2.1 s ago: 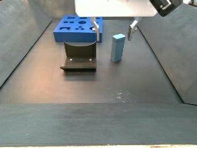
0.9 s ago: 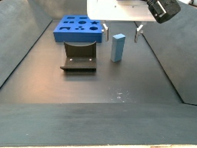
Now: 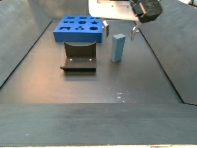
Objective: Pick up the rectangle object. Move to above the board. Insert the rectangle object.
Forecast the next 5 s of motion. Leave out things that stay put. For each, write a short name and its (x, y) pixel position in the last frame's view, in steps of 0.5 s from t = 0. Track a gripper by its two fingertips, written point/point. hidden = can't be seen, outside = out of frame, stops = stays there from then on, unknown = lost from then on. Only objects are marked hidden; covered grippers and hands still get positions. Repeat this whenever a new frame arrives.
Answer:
light blue rectangular block: (118, 48) (118, 48) (118, 48) (118, 48) (118, 49) (118, 49) (119, 48) (119, 41) (119, 27) (119, 13) (117, 5)
robot gripper: (107, 37)/(132, 40) (109, 38)/(131, 45) (111, 41)/(128, 51) (110, 44)/(127, 53) (115, 51)/(121, 55) (115, 51)/(121, 55) (116, 51)/(122, 54) (116, 45)/(123, 48) (116, 32)/(122, 35) (117, 16)/(124, 19) (115, 8)/(122, 10)

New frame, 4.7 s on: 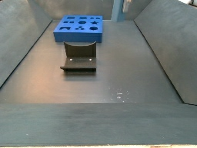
light blue rectangular block: (119, 7) (116, 5) (112, 2) (108, 0) (107, 0) (105, 0) (99, 0) (93, 0) (89, 2) (84, 4) (78, 5)
robot gripper: (117, 10)/(124, 12) (113, 6)/(120, 8) (109, 3)/(116, 4) (104, 0)/(111, 0) (103, 0)/(111, 0) (102, 0)/(109, 0) (95, 0)/(103, 0) (89, 1)/(97, 1) (86, 4)/(93, 5) (81, 7)/(88, 8) (75, 8)/(82, 10)

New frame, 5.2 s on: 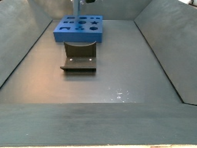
light blue rectangular block: (77, 6) (71, 0) (72, 0) (73, 0) (74, 0) (76, 0) stops
robot gripper: (74, 10)/(80, 11) (69, 0)/(74, 2) (70, 0)/(75, 2) (71, 0)/(76, 2) (72, 0)/(76, 1) (75, 0)/(77, 0) (76, 0)/(77, 0) (77, 1)/(77, 2) (77, 2)/(77, 3) (77, 3)/(76, 4) (77, 4)/(76, 5)

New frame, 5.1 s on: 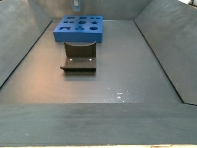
light blue rectangular block: (76, 0) (74, 3) (73, 5) (71, 7) (71, 7) (71, 7) (71, 7) (71, 7) (72, 7) (73, 10) (73, 11)
robot gripper: (77, 4)/(76, 6) (75, 6)/(74, 8) (73, 9)/(73, 11) (72, 11)/(71, 13) (72, 10)/(71, 13) (72, 10)/(71, 13) (72, 10)/(71, 12) (72, 10)/(71, 12) (73, 11)/(72, 13) (74, 13)/(73, 15) (74, 15)/(73, 17)

